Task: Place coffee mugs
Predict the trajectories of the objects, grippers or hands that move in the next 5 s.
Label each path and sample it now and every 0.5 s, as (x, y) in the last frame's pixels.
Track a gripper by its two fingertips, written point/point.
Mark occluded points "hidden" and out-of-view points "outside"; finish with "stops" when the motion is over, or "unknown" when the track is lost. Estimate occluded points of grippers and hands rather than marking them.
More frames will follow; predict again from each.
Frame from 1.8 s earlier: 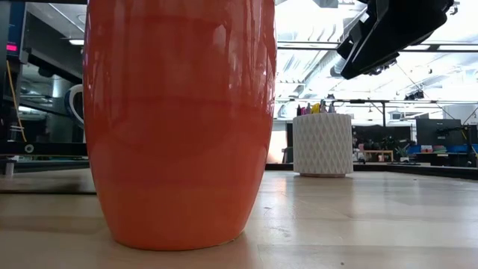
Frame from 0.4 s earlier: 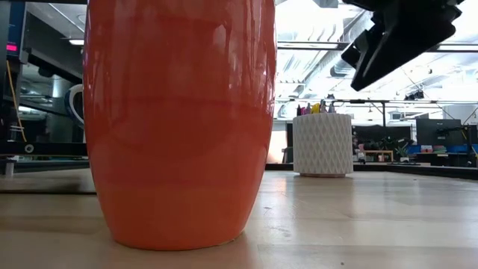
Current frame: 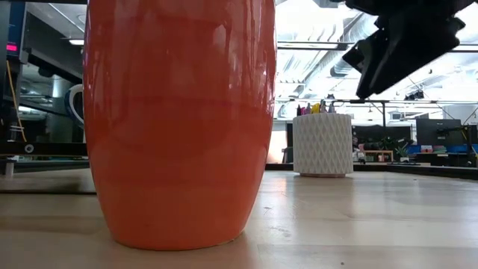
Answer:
red mug with white handle: (179, 105) (180, 105) (184, 105) (173, 105) (173, 105) (171, 103) hidden hidden hidden (78, 17) (76, 30)
robot's left gripper: outside outside outside (164, 8)/outside outside (170, 72)/(142, 56) outside outside outside outside outside
robot's right gripper: (372, 92)/(362, 96) (381, 109)/(372, 112) (383, 109)/(374, 112) (383, 109)/(374, 112) (384, 109)/(375, 112) (384, 109)/(375, 112) (384, 109)/(375, 112) (380, 106)/(371, 109) stops

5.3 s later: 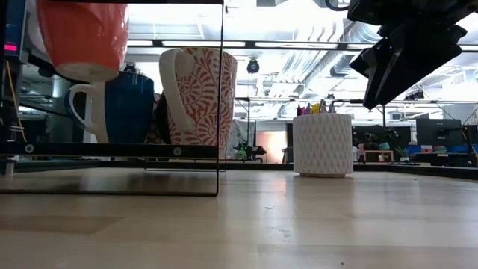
red mug with white handle: (81, 36) (99, 40) (112, 41) (118, 48) (124, 54) (127, 61) (122, 71) (121, 78) (124, 84) (124, 89) (125, 90)
red and white patterned mug: (199, 98) (209, 99) stops
blue and white mug: (117, 108) (124, 108) (130, 111) (130, 111) (130, 111) (130, 111) (130, 111) (130, 111) (130, 111) (130, 111) hidden
black metal rack: (110, 99) (119, 101) stops
robot's left gripper: outside (97, 7)/(97, 7) (108, 10)/(108, 9) (111, 6)/(111, 6) (125, 17)/(125, 17) (125, 41)/(125, 41) (122, 40)/(121, 40) (122, 54)/(121, 54) (121, 62)/(121, 62) (124, 65)/(122, 62) (126, 66)/(122, 61)
robot's right gripper: (379, 105)/(370, 108) (379, 105)/(370, 108) (379, 105)/(370, 108) (379, 105)/(370, 108) (378, 104)/(369, 107) (386, 101)/(375, 104) (402, 97)/(389, 100) stops

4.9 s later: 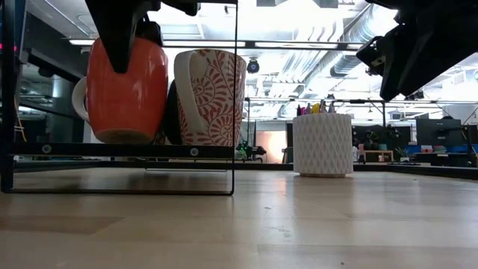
red mug with white handle: (125, 90) (121, 90) (120, 90) (122, 89) (127, 89) (129, 88) (129, 87) (129, 87) (128, 87) (125, 87) (116, 88)
robot's left gripper: (125, 65)/(122, 61) (126, 67)/(121, 60) (121, 65)/(115, 58) (121, 63)/(114, 53) (131, 36)/(125, 25) (128, 30)/(122, 20) (127, 12)/(121, 2) (141, 42)/(136, 36) (143, 40)/(141, 37) (115, 63)/(112, 60) (98, 66)/(95, 64)

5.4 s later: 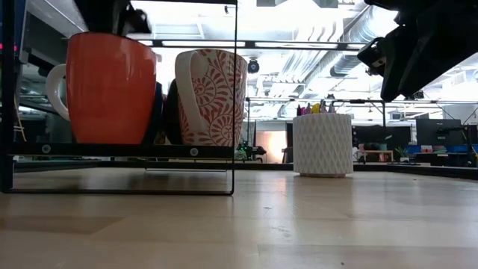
red and white patterned mug: (211, 99) (211, 99) (211, 99) (202, 97) (190, 96) stops
robot's left gripper: (108, 54)/(105, 52) outside outside outside outside outside outside outside outside outside outside
robot's right gripper: (402, 97)/(389, 100) (336, 81)/(330, 82) (275, 99)/(275, 98) (243, 106)/(244, 104) (232, 101)/(233, 100) (251, 112)/(251, 111) (334, 101)/(327, 103) (362, 46)/(349, 51) (388, 74)/(379, 79) (377, 66)/(369, 69) (383, 69)/(375, 73)

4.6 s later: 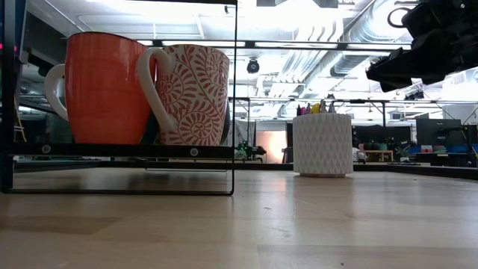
robot's right gripper: (377, 70)/(369, 73) (384, 74)/(376, 77) (384, 83)/(377, 86) (391, 76)/(383, 79) (393, 59)/(385, 63) (393, 53)/(386, 59) stops

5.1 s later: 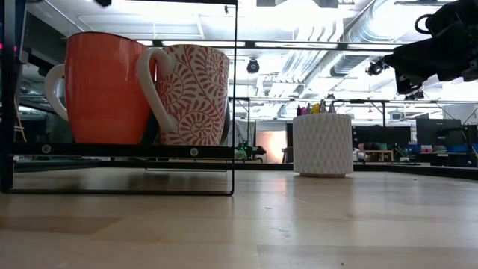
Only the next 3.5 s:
robot's left gripper: outside outside outside outside outside (98, 38)/(94, 34) stops

